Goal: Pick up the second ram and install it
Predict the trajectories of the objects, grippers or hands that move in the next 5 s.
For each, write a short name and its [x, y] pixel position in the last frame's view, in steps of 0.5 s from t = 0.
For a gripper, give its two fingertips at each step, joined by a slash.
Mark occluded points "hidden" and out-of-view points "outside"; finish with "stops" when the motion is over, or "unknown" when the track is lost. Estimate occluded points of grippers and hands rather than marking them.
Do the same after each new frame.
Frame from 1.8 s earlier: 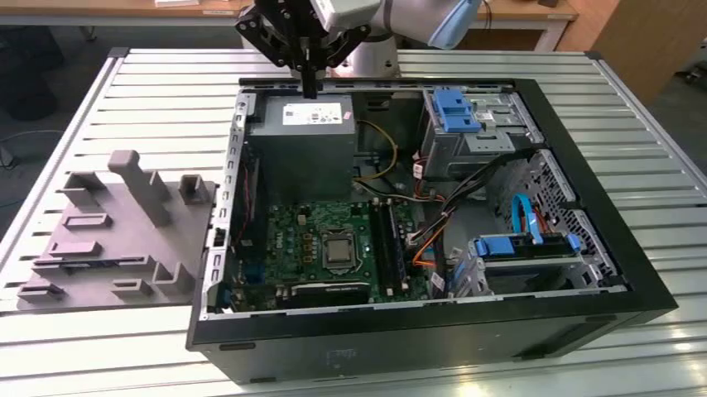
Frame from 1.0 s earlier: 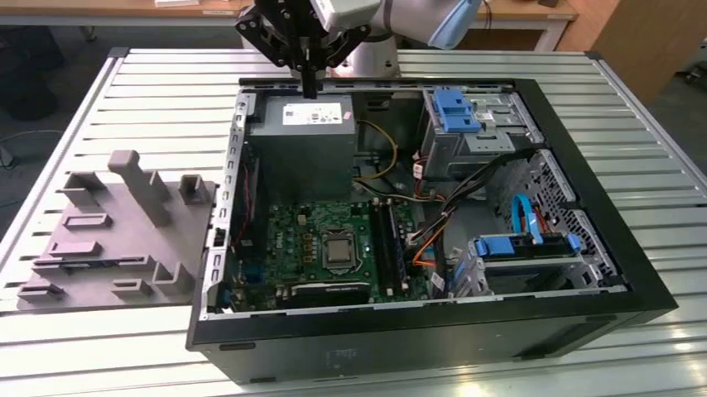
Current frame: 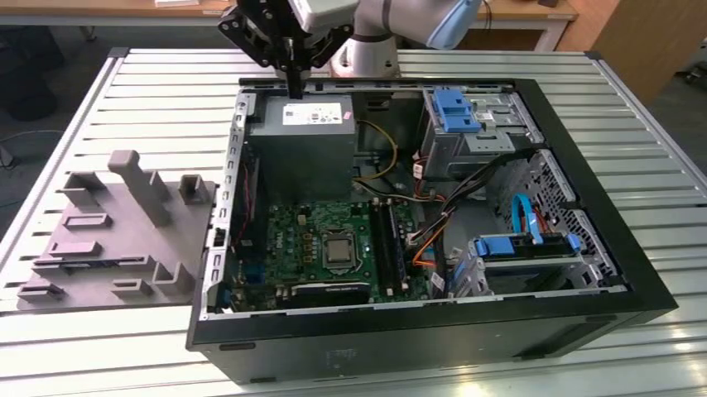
gripper: [304, 107]/[303, 107] [292, 108]/[292, 108] [280, 108]/[280, 108] [266, 109]/[265, 109] [254, 109]/[253, 109] [242, 109]/[241, 109] [232, 110]/[232, 110] [223, 110]/[223, 110] [213, 111]/[212, 111] [203, 111]/[202, 111] [193, 111]/[193, 111]

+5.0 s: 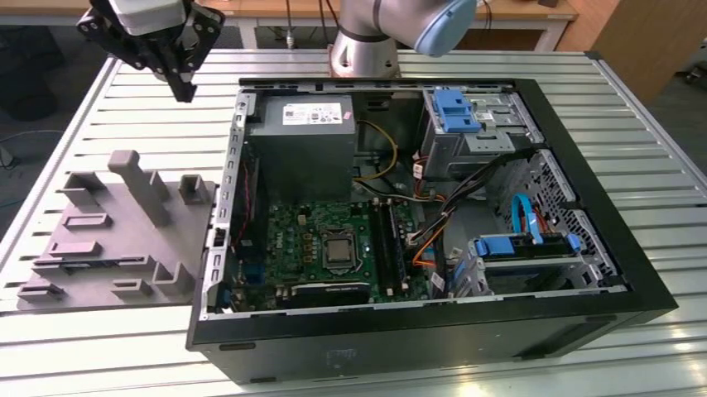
gripper: [193, 111]/[193, 111] [184, 111]/[183, 111] [175, 112]/[175, 112] [167, 112]/[167, 112] [159, 112]/[159, 112] [150, 113]/[149, 113] [138, 114]/[137, 114] [125, 114]/[125, 114] [113, 115]/[112, 115] [103, 116]/[102, 116] [99, 118]/[98, 118]

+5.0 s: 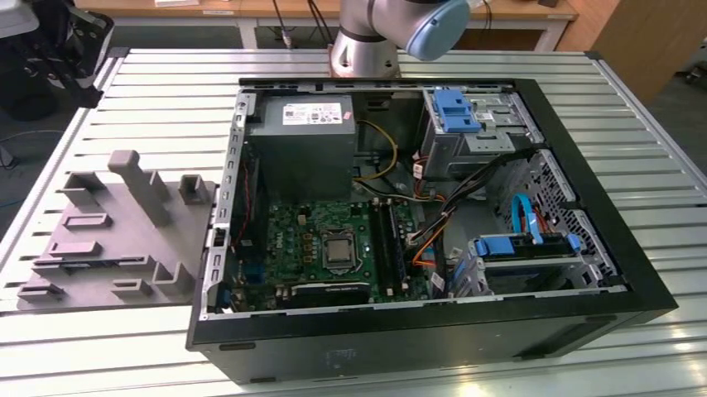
gripper: [99, 118]/[98, 118] [97, 119]/[97, 119] [92, 123]/[91, 123] [86, 130]/[86, 130] [82, 137]/[82, 137] [79, 143]/[78, 143] [76, 150]/[76, 150] [74, 156]/[73, 156] [72, 163]/[71, 163] [69, 169]/[69, 169] [67, 175]/[67, 175]

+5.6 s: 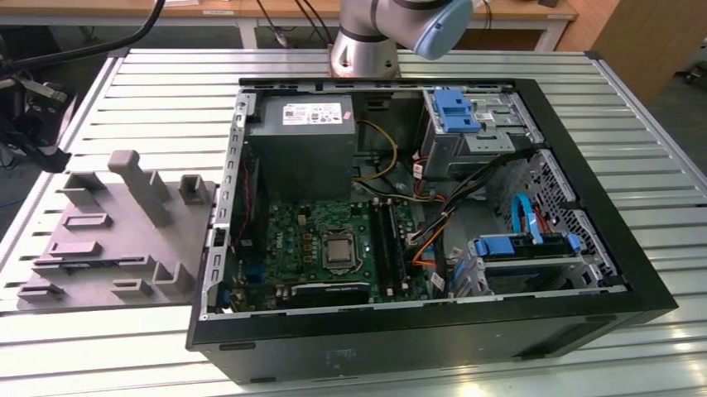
gripper: [65, 181]/[64, 181] [63, 186]/[63, 186] [61, 191]/[61, 191] [60, 196]/[59, 196] [58, 202]/[58, 202] [57, 206]/[56, 206] [55, 211]/[54, 211] [54, 217]/[53, 217] [53, 223]/[52, 223] [52, 228]/[52, 228] [51, 231]/[51, 231]

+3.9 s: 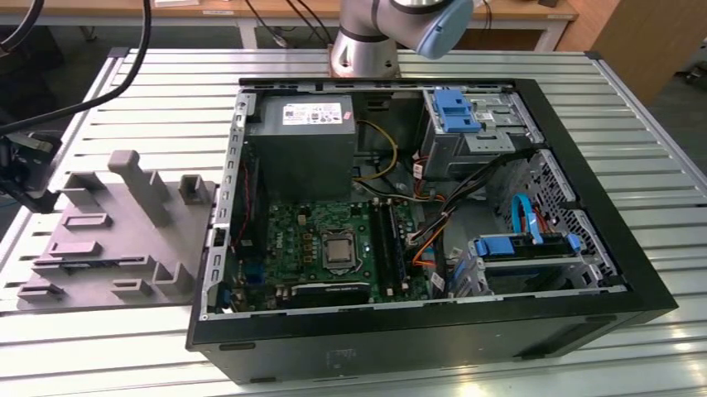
gripper: [53, 222]/[52, 222] [52, 227]/[52, 227] [52, 230]/[51, 230] [49, 233]/[48, 233] stops

